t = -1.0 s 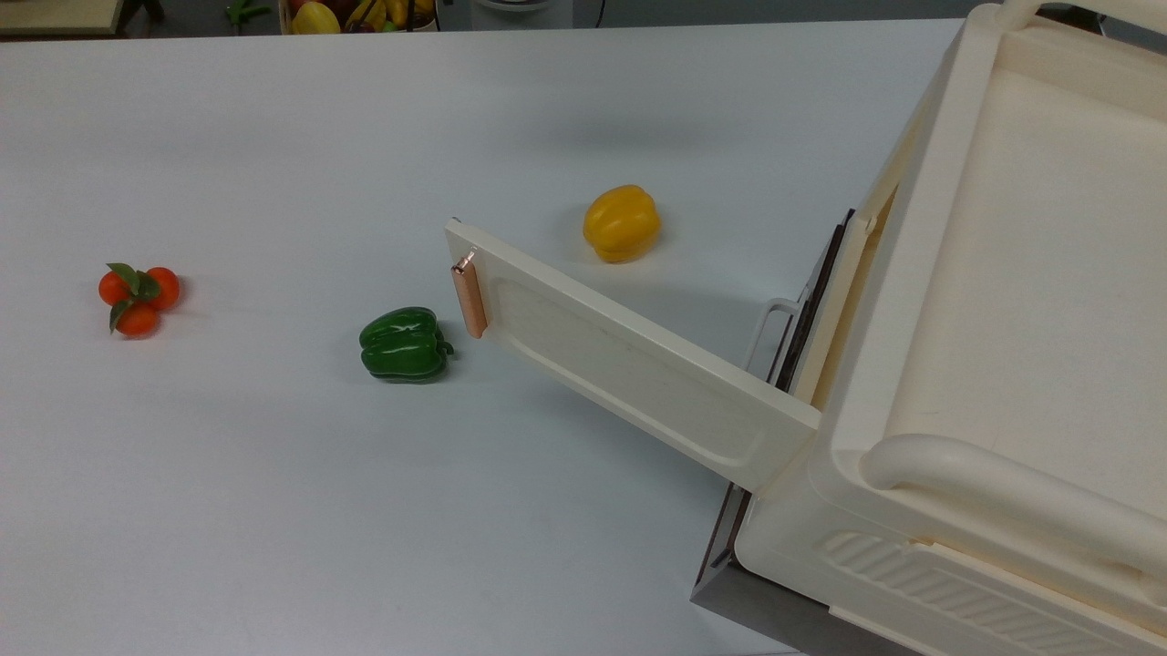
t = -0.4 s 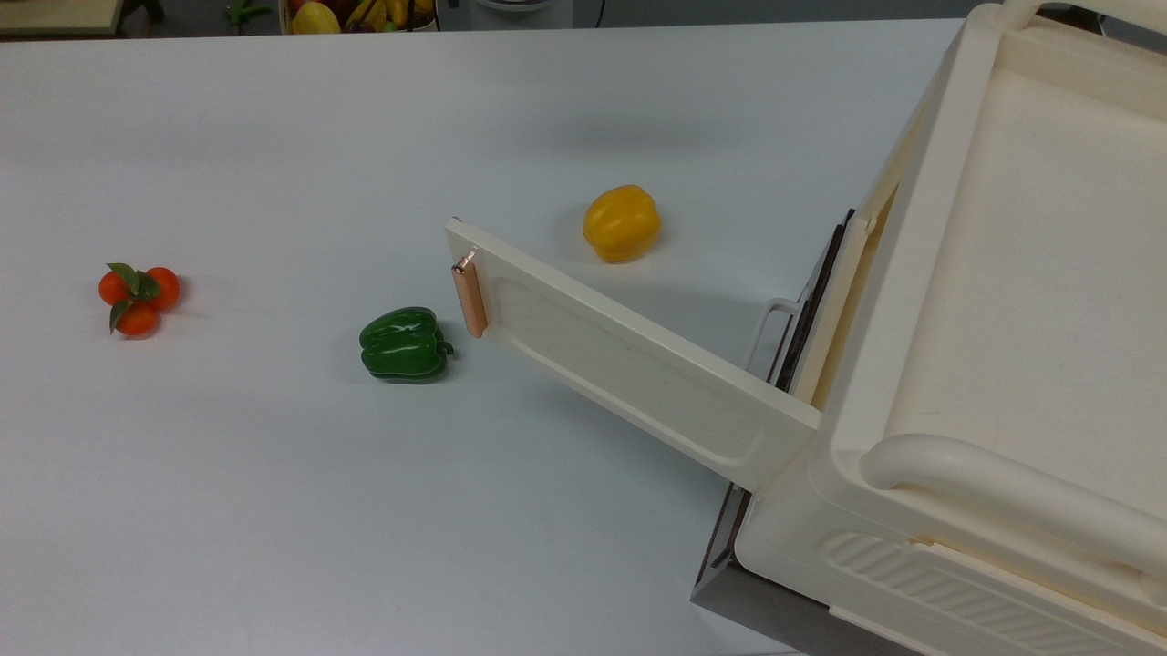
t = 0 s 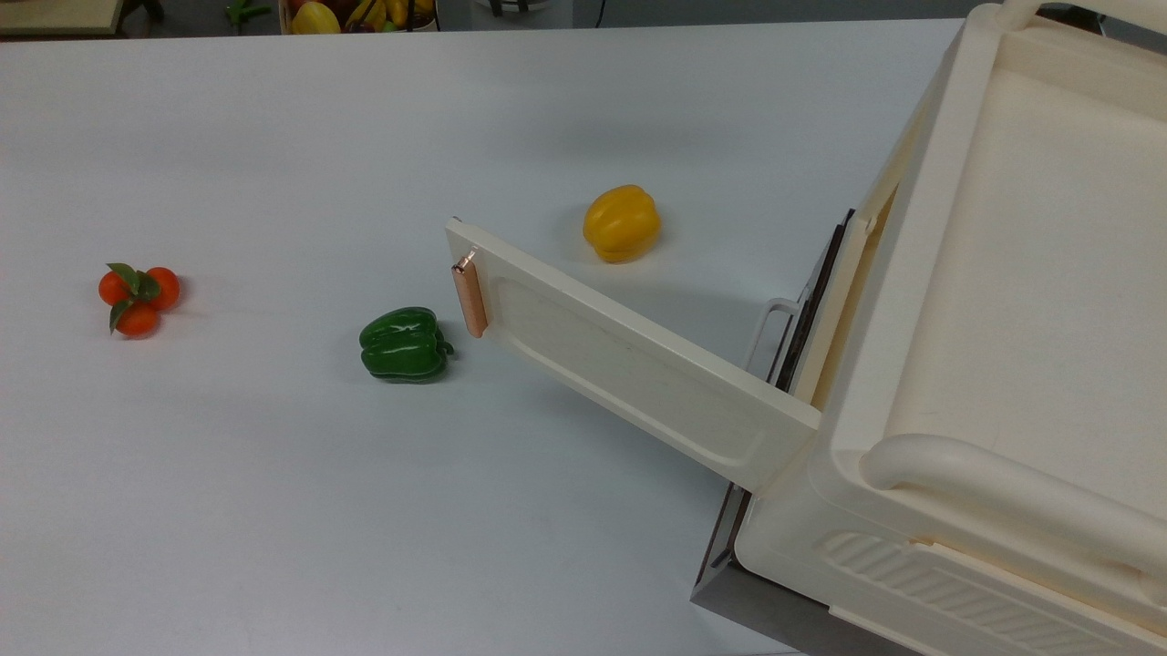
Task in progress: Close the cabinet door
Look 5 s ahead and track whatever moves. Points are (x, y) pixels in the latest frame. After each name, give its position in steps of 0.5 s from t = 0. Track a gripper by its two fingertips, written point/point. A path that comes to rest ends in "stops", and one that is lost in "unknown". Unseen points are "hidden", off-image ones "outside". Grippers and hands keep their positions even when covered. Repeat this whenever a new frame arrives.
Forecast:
cream cabinet door with copper handle: (631, 359) (631, 359) (631, 359) (631, 359) (631, 359) (633, 357) (661, 327) (711, 300) (769, 292) (814, 294) (835, 298)
gripper: (498, 15)/(524, 11) (451, 77)/(452, 77) (376, 207)/(377, 207) (315, 294)/(315, 294) (327, 358)/(327, 358) (401, 364)/(401, 364) (477, 332)/(478, 332) (583, 284)/(584, 284) (703, 261)/(703, 261) (787, 248)/(788, 248) (833, 251)/(834, 251)

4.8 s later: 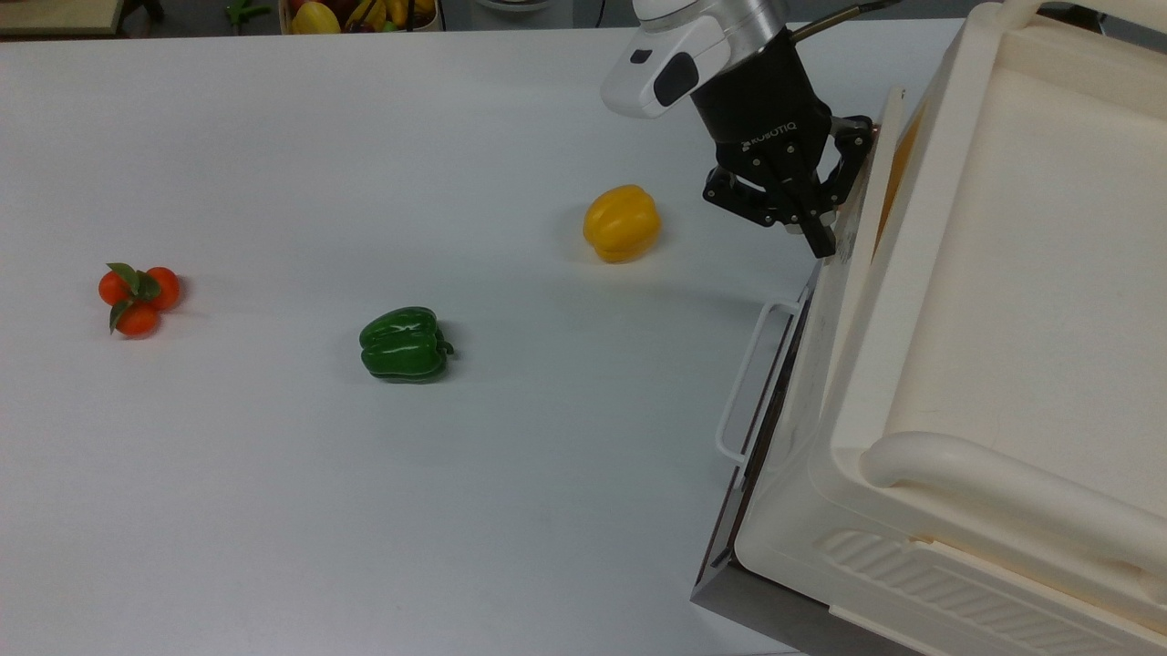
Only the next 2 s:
gripper: (829, 251)/(830, 251) (850, 250)/(851, 249) (846, 241)/(847, 241) (685, 129)/(717, 122) (541, 3)/outside

